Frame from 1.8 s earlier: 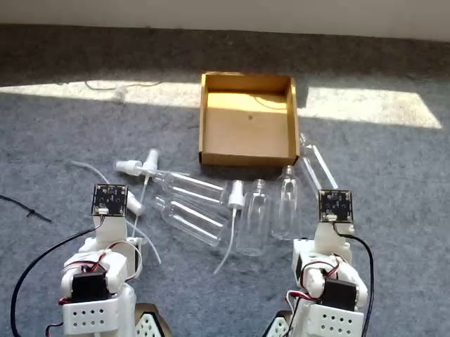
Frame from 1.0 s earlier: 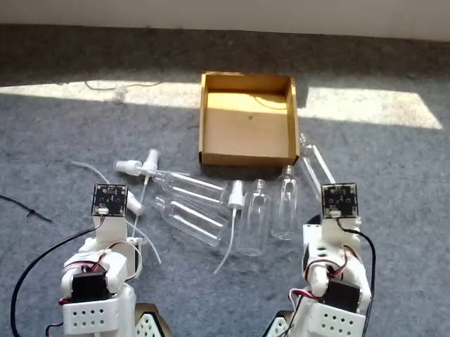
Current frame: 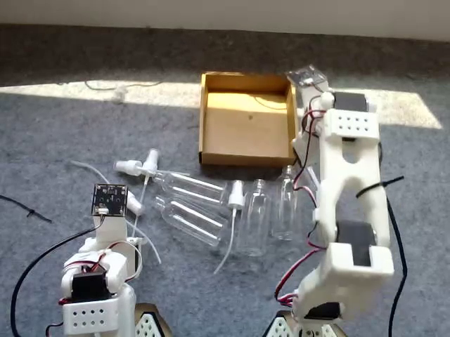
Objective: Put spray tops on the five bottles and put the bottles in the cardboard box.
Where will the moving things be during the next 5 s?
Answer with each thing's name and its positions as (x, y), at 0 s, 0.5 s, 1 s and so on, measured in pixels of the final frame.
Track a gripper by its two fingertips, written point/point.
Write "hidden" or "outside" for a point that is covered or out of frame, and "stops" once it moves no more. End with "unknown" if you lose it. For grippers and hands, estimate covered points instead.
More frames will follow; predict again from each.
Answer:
clear plastic bottle: (317, 167) (317, 167) (316, 169) (314, 171) (319, 172) (329, 172) (375, 157) hidden hidden hidden hidden
left gripper: (111, 219)/(120, 219) (111, 219)/(120, 219) (111, 219)/(120, 219) (111, 219)/(120, 219) (111, 219)/(120, 219) (111, 219)/(120, 219) (111, 219)/(120, 219) (111, 219)/(120, 219) (111, 218)/(121, 218) (71, 206)/(95, 212) (54, 194)/(83, 209)
right gripper: (298, 149)/(329, 138) (294, 152)/(326, 140) (297, 152)/(328, 141) (300, 152)/(330, 143) (303, 154)/(334, 147) (314, 158)/(345, 155) (359, 140)/(391, 145) (338, 168)/(371, 172) (321, 189)/(354, 186) (308, 196)/(343, 189) (301, 198)/(336, 190)

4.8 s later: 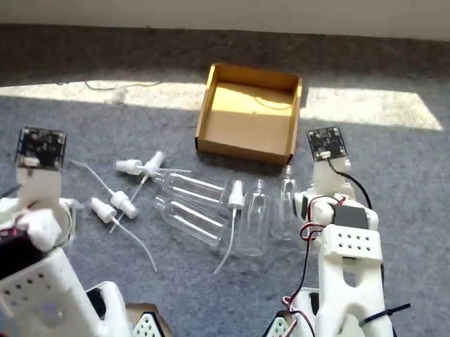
clear plastic bottle: hidden hidden hidden hidden hidden hidden hidden (274, 182) (252, 181) (247, 196) (244, 197)
clear plastic bottle: (255, 219) (255, 219) (255, 219) (255, 219) (255, 219) (255, 219) (252, 218) (242, 213) (239, 211) stops
clear plastic bottle: (193, 187) (193, 187) (193, 187) (193, 187) (193, 187) (193, 187) (191, 187) (182, 187) stops
clear plastic bottle: (192, 220) (192, 220) (192, 220) (192, 220) (192, 220) (192, 220) (190, 220) (182, 219) stops
white spray top: (115, 195) (115, 195) (115, 195) (115, 195) (116, 194) hidden hidden (112, 110) (155, 99) (197, 94) (212, 93)
white spray top: (234, 209) (234, 209) (234, 209) (234, 209) (234, 209) (234, 209) (232, 208) (222, 203) stops
left gripper: (41, 197)/(76, 206) (73, 190)/(93, 213) (106, 183)/(109, 220) (115, 183)/(118, 223) (122, 188)/(126, 221) (125, 191)/(129, 207) (117, 154)/(122, 166) (104, 100)/(120, 105) (151, 64)/(170, 65) (198, 53)/(217, 56) (215, 54)/(233, 58)
right gripper: (301, 198)/(336, 190) (301, 198)/(336, 190) (301, 198)/(336, 190) (301, 198)/(336, 190) (301, 198)/(336, 190) (300, 199)/(336, 191) (291, 194)/(327, 185) (251, 170)/(284, 156) (229, 172)/(260, 152) (225, 186)/(254, 163) (223, 187)/(252, 164)

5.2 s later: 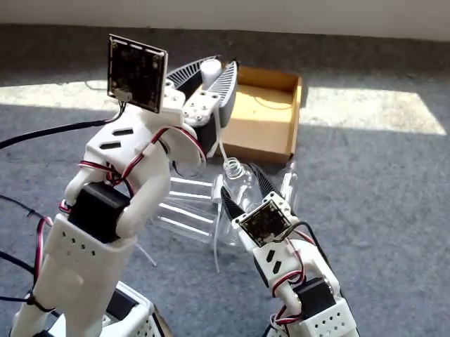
clear plastic bottle: (244, 197) (244, 197) (247, 195) (255, 191) (258, 185) (257, 186) (262, 184) (284, 164) (295, 130) (302, 109) (299, 109)
white spray top: (214, 95) (219, 104) (228, 123) (243, 150) (253, 143) (255, 144) (263, 145) (289, 123) (301, 90) (308, 70) (306, 70)
left gripper: (218, 57)/(236, 60) (222, 69)/(239, 72) (231, 93)/(247, 96) (242, 123)/(262, 129) (237, 106)/(274, 116) (213, 90)/(252, 99) (206, 96)/(242, 109) (154, 85)/(196, 95) (168, 106)/(207, 116) (175, 122)/(212, 134) (170, 129)/(205, 144)
right gripper: (223, 187)/(252, 164) (222, 187)/(251, 164) (225, 186)/(254, 162) (232, 183)/(263, 159) (236, 176)/(270, 152) (236, 171)/(271, 154) (241, 169)/(277, 153) (265, 145)/(303, 134) (276, 113)/(314, 105) (283, 94)/(321, 87) (280, 94)/(318, 88)

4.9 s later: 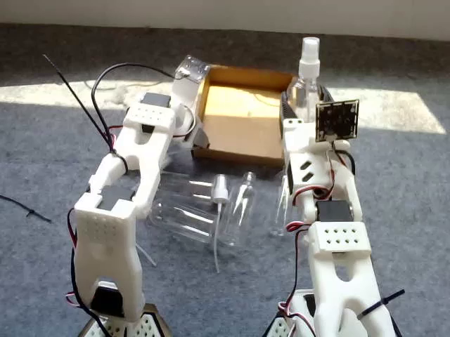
clear plastic bottle: (302, 107) (286, 116) (269, 123) (254, 134) (254, 146) (256, 153) (257, 158) (261, 143) (269, 98) (274, 76) (275, 84)
white spray top: (309, 69) (293, 76) (281, 79) (265, 90) (266, 98) (267, 106) (268, 114) (271, 100) (279, 55) (282, 34) (280, 46)
left gripper: (174, 131)/(207, 146) (152, 122)/(194, 135) (152, 133)/(198, 150) (215, 171)/(251, 204) (226, 169)/(258, 204) (225, 165)/(257, 200) (224, 162)/(256, 197) (223, 164)/(255, 199) (222, 173)/(251, 209) (221, 179)/(249, 216) (221, 179)/(249, 216)
right gripper: (283, 93)/(321, 86) (269, 101)/(306, 95) (255, 105)/(293, 101) (239, 119)/(276, 114) (239, 128)/(278, 121) (241, 135)/(279, 127) (242, 141)/(280, 133) (245, 126)/(283, 119) (254, 79)/(290, 74) (260, 56)/(293, 51) (261, 65)/(292, 61)

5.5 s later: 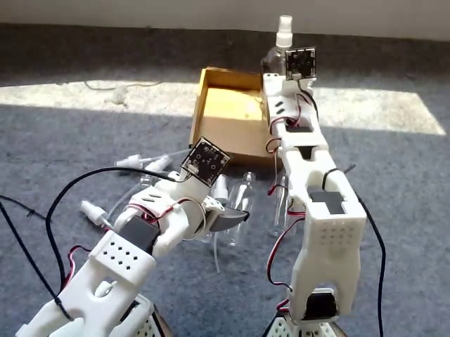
clear plastic bottle: (278, 80) (280, 79) (279, 84) (278, 86) (278, 86) (280, 86) (281, 87) (281, 91) (280, 90) hidden hidden
white spray top: (284, 41) (289, 41) (287, 46) (282, 49) (279, 48) (283, 48) (291, 50) (296, 57) (290, 58) hidden hidden
left gripper: (221, 179)/(249, 216) (221, 179)/(249, 216) (221, 179)/(249, 216) (221, 179)/(249, 216) (222, 179)/(248, 216) (222, 180)/(248, 216) (222, 180)/(248, 216) (222, 180)/(248, 216) (222, 180)/(248, 216) (222, 180)/(248, 216) (166, 161)/(205, 183)
right gripper: (264, 60)/(295, 56) (267, 59)/(299, 56) (265, 65)/(298, 61) (262, 68)/(295, 62) (259, 69)/(294, 61) (263, 67)/(299, 61) (267, 68)/(305, 61) (268, 69)/(308, 61) (269, 60)/(311, 51) (265, 44)/(311, 34) (251, 71)/(298, 58)

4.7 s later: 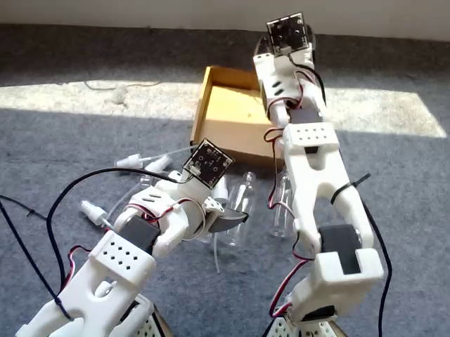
clear plastic bottle: (284, 203) (284, 203) (284, 203) (281, 204) (284, 205) (319, 214) (375, 216) (383, 221) hidden hidden hidden
left gripper: (222, 180)/(248, 216) (128, 149)/(176, 161) (11, 174)/(60, 179) (13, 177)/(62, 182) (14, 178)/(63, 184) (15, 178)/(63, 184) (18, 177)/(67, 183) stops
right gripper: (262, 38)/(309, 26) (243, 93)/(291, 80) (264, 176)/(307, 167) (264, 191)/(303, 184) (269, 205)/(305, 199) (303, 220)/(336, 222) (360, 224)/(390, 237) (370, 224)/(399, 238) (367, 213)/(397, 225) (363, 209)/(393, 220) (362, 214)/(390, 225)

